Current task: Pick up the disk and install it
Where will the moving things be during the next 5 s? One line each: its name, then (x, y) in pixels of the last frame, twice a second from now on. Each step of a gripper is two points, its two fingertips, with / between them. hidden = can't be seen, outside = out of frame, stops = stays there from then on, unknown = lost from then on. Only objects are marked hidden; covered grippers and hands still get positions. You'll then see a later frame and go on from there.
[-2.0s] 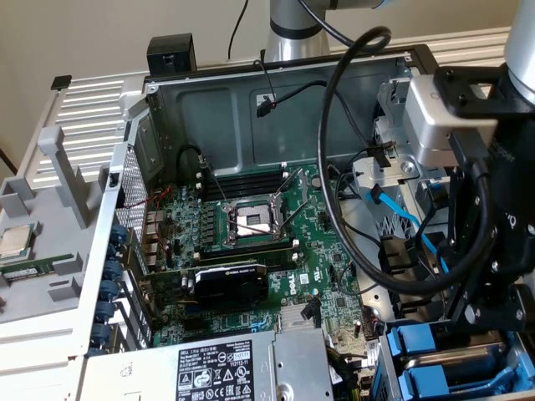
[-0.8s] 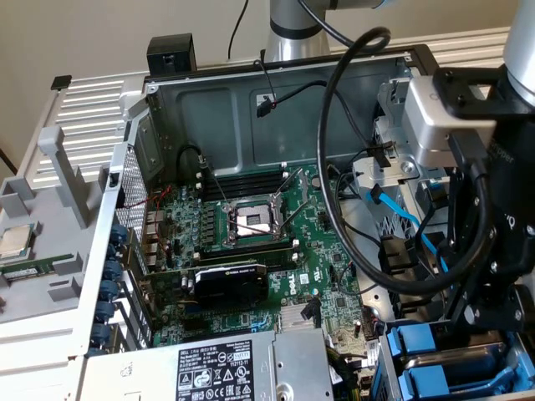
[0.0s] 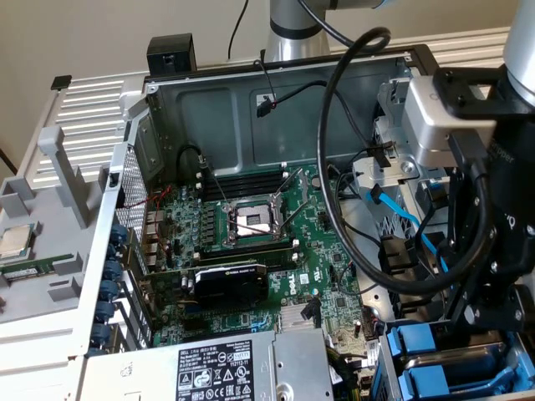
black robot gripper: (447, 321)/(438, 299) (448, 321)/(438, 299) (448, 321)/(439, 299) (448, 321)/(439, 299) (448, 321)/(439, 299) (448, 321)/(439, 299) (448, 321)/(439, 299) (450, 324)/(439, 296) (453, 329)/(439, 292) (457, 335)/(439, 285) (458, 336)/(438, 282)

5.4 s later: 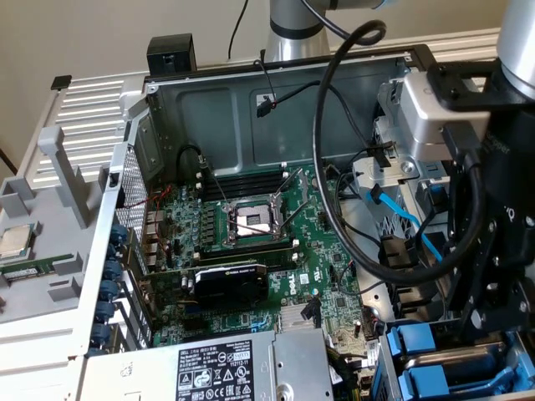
black robot gripper: (458, 335)/(438, 279) (457, 334)/(437, 278) (456, 333)/(436, 277) (455, 332)/(436, 276) (454, 331)/(435, 274) (454, 328)/(436, 272) (457, 324)/(439, 267) (460, 321)/(441, 264) (462, 319)/(444, 262) (460, 322)/(442, 264) (463, 330)/(445, 271)

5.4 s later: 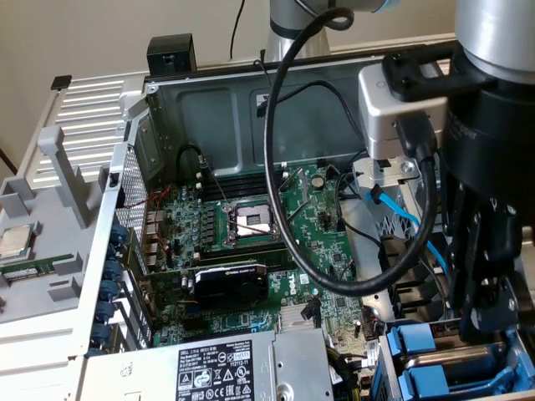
black robot gripper: (467, 339)/(449, 280) (469, 341)/(453, 296) (472, 346)/(459, 310) (479, 356)/(466, 323) (486, 366)/(473, 336) (489, 370)/(477, 341) (492, 374)/(480, 345) (494, 377)/(482, 348) (497, 379)/(484, 350) (500, 381)/(488, 353) (507, 387)/(494, 359)

